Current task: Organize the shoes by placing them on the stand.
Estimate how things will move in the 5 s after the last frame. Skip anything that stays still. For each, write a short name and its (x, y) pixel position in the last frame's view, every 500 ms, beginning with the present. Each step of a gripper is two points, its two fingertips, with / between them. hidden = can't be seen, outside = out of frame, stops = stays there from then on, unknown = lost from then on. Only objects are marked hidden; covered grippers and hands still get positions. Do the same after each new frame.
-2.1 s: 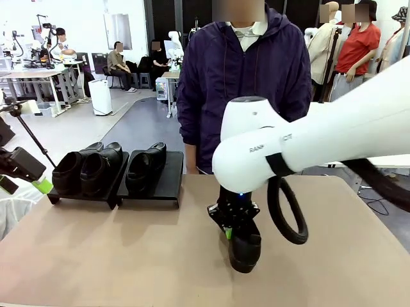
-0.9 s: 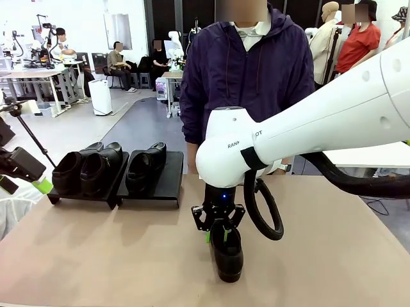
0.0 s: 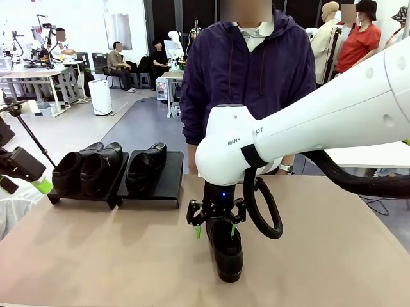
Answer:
robot's left gripper: (47, 189)/(18, 189) (47, 189)/(17, 189) (47, 189)/(17, 189) (47, 189)/(17, 189) (47, 189)/(17, 189) (47, 189)/(17, 189) (85, 198)/(54, 190) (202, 223)/(169, 211) (211, 228)/(178, 217) (213, 231)/(179, 230) (220, 235)/(189, 240)
robot's right gripper: (230, 235)/(198, 236) (247, 215)/(215, 216) (348, 210)/(317, 203) (367, 222)/(334, 215) (373, 213)/(341, 205) stops

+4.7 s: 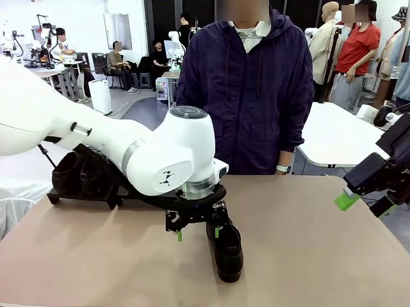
black leather shoe: (225, 244) (225, 244) (225, 244) (225, 244) (226, 240) (227, 232) (224, 195) (217, 190) (201, 178) (160, 152) (162, 155)
robot's left gripper: (215, 233)/(182, 236) (223, 237)/(191, 243) (225, 245)/(195, 252) (221, 245)/(202, 249) (214, 246)/(211, 246) (215, 231)/(213, 232) (209, 190)/(207, 190) (209, 195)/(207, 195) (186, 178)/(185, 178) (150, 163)/(149, 163) (151, 167)/(150, 167)

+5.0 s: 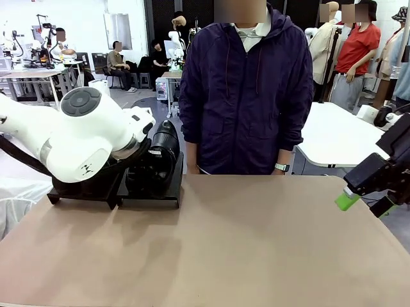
black leather shoe: (162, 155) (175, 162) (164, 152) (171, 164) (169, 164) (167, 162) (167, 162) (170, 165) stops
robot's left gripper: (151, 167)/(150, 167) (163, 168)/(162, 168) (155, 158)/(154, 158) (162, 168)/(161, 168) (158, 169)/(157, 169) (156, 168)/(155, 168) (157, 168)/(156, 168) (163, 167)/(152, 167) (169, 159)/(146, 160) (173, 147)/(149, 149) (169, 145)/(145, 148)

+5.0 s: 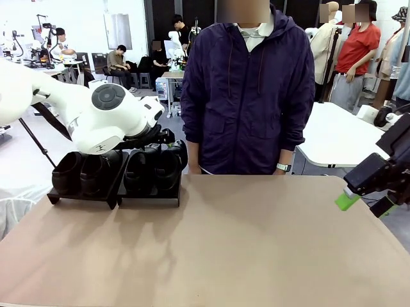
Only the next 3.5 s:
robot's left gripper: (169, 145)/(145, 148) (175, 160)/(151, 162) (144, 134)/(119, 137) (62, 124)/(32, 127) (31, 161)/outside stops

